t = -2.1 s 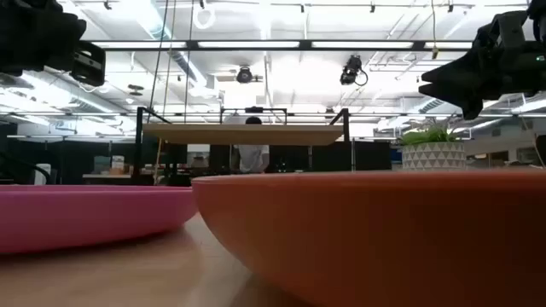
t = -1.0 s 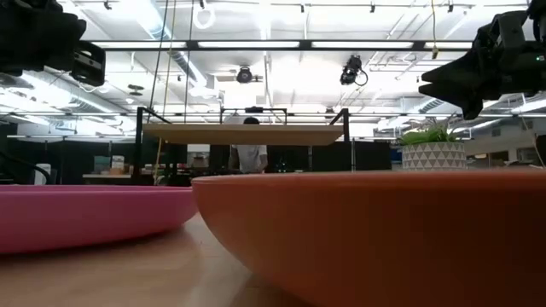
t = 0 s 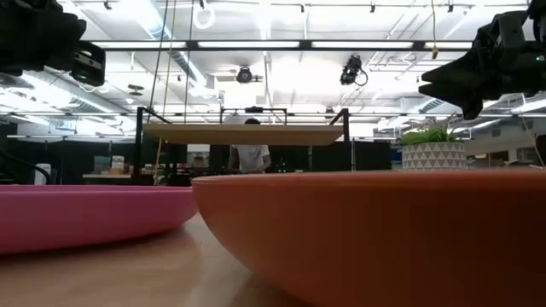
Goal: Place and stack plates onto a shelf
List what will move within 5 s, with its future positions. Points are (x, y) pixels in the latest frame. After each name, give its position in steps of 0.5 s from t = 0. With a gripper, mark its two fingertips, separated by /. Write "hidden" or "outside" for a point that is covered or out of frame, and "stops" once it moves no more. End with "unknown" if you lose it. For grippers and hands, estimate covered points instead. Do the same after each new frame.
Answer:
blue plate: hidden hidden hidden hidden hidden hidden hidden (439, 156) (377, 106) (308, 82) (291, 103)
orange-red deep plate: (427, 239) (427, 239) (427, 239) (427, 239) (427, 239) (427, 239) (427, 239) (414, 240) (405, 240) stops
robot's left gripper: (83, 27)/(77, 23) (88, 20)/(83, 19) (88, 20)/(83, 17) outside outside (166, 25)/(158, 13) (166, 25)/(157, 12) (165, 24)/(157, 12) (165, 28)/(157, 16) (163, 41)/(155, 29) (159, 48)/(150, 35)
robot's right gripper: (420, 80)/(418, 91) (420, 80)/(418, 91) (419, 67)/(417, 78) (422, 74)/(416, 85) (448, 147)/(445, 154) (471, 178)/(463, 179) (485, 201)/(479, 201) (461, 175)/(461, 175) (380, 96)/(380, 97) (315, 78)/(315, 79) (310, 110)/(311, 110)

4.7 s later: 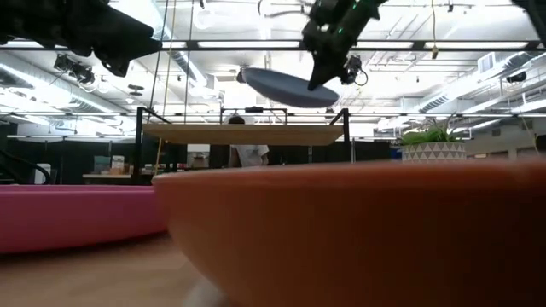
blue plate: (289, 88) (293, 113) (281, 118) stops
dark green plate: hidden hidden hidden hidden hidden hidden hidden (327, 124) (308, 112) (288, 99) (283, 99)
robot's left gripper: (161, 45)/(152, 32) (159, 49)/(149, 37) (159, 49)/(149, 37) (159, 50)/(149, 37) (160, 42)/(151, 27) (162, 35)/(153, 19) (162, 35)/(153, 19) (162, 36)/(153, 20) (161, 40)/(152, 25) (160, 43)/(151, 28) (160, 46)/(151, 32)
robot's right gripper: (310, 89)/(310, 89) (312, 113)/(313, 114) (321, 110)/(324, 113) (325, 82)/(327, 85) (347, 119)/(343, 120) (378, 179)/(361, 174) (377, 206)/(368, 200) (379, 96)/(377, 96) (314, 15)/(313, 15) (301, 82)/(300, 82) (308, 111)/(305, 109)

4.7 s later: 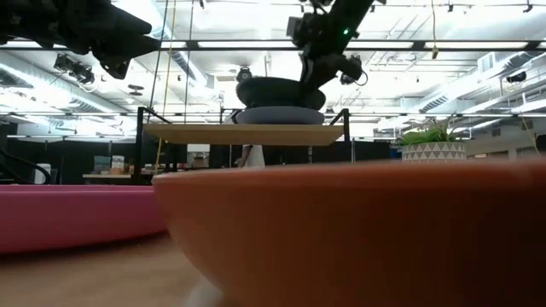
blue plate: (281, 118) (284, 117) (287, 116) (287, 116) (287, 116) (287, 116) (287, 116) hidden (287, 116) (287, 116) (292, 116)
dark green plate: (281, 95) (284, 102) (288, 110) (288, 110) (288, 110) (288, 110) (288, 110) hidden (288, 110) stops
peach plate: hidden hidden hidden hidden hidden hidden (253, 168) (255, 102) (212, 57) (198, 109) (207, 115)
robot's left gripper: (160, 44)/(151, 29) (160, 46)/(151, 32) (160, 44)/(151, 29) (171, 79)/(162, 67) (219, 124)/(217, 121) (224, 186)/(225, 190) (229, 200)/(229, 200) (242, 19)/(242, 19) (220, 44)/(220, 44) (206, 107)/(206, 107) (216, 118)/(216, 118)
robot's right gripper: (301, 98)/(301, 97) (316, 112)/(312, 108) (325, 101)/(321, 97) (340, 76)/(338, 74) (366, 87)/(363, 85) (379, 105)/(376, 102) (378, 106)/(375, 102) (392, 78)/(389, 77) (389, 81)/(386, 80) (385, 76)/(382, 75) (386, 77)/(383, 76)

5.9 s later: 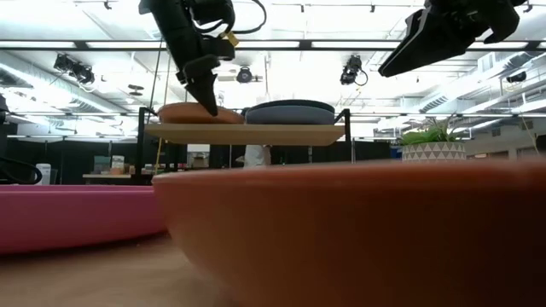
pink plate: (60, 217) (60, 217) (60, 217) (65, 206) (80, 177) (94, 148) (177, 113) (261, 77) (292, 79) (290, 97) (289, 104)
orange-red deep plate: (405, 240) (405, 240) (405, 240) (419, 240) (455, 238) (491, 236) stops
robot's left gripper: (215, 115)/(215, 115) (213, 108)/(216, 109) (208, 68)/(201, 57) (188, 160)/(175, 156) (178, 197)/(167, 195) (170, 140)/(170, 140) (270, 33)/(270, 32) (269, 68)/(269, 68) (265, 88)/(265, 87) (263, 95)/(263, 95) (265, 95)/(271, 91)
robot's right gripper: (385, 75)/(381, 74) (385, 75)/(381, 74) (382, 75)/(379, 74) (376, 74)/(372, 74) (376, 75)/(373, 75) (380, 78)/(376, 78) (396, 99)/(392, 98) (400, 89)/(397, 88) (397, 86)/(394, 85) stops

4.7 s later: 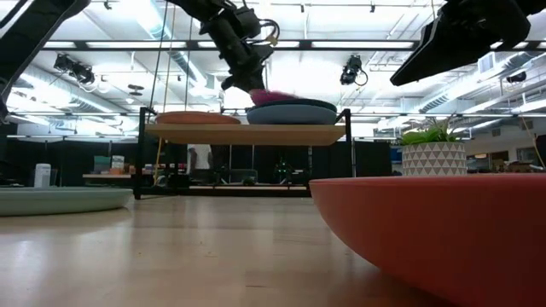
pale green plate: (49, 201) (49, 201) (49, 201) (49, 201) (49, 201) (49, 201) (51, 202) (51, 202) (56, 199) (141, 166) (227, 24)
robot's left gripper: (263, 100)/(266, 98) (277, 71)/(280, 66) (236, 89)/(228, 81) (130, 159)/(118, 163) (138, 153)/(134, 155) (100, 185)/(103, 188) (105, 186)/(108, 188) (114, 184)/(118, 184) (103, 207)/(106, 211) (143, 148)/(143, 148) outside

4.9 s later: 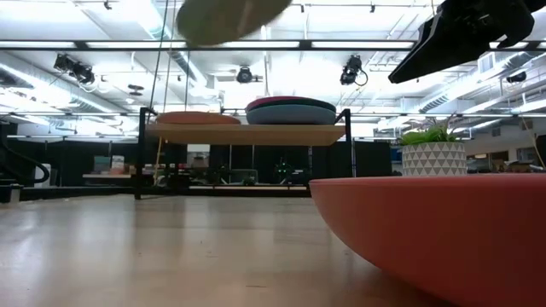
pale green plate: (235, 10) (195, 79) (198, 103) (201, 109) (201, 114) stops
robot's left gripper: outside (198, 78)/(198, 78) (206, 97)/(206, 97) (211, 98)/(211, 97) (214, 84)/(215, 80) (121, 88)/(119, 80) outside outside outside outside outside
robot's right gripper: (394, 81)/(391, 81) (393, 79)/(390, 79) (392, 78)/(389, 78) (392, 77)/(389, 77) (392, 78)/(389, 78) (391, 77)/(388, 77) (382, 66)/(379, 65) (369, 65)/(366, 63) (364, 65)/(361, 64) stops

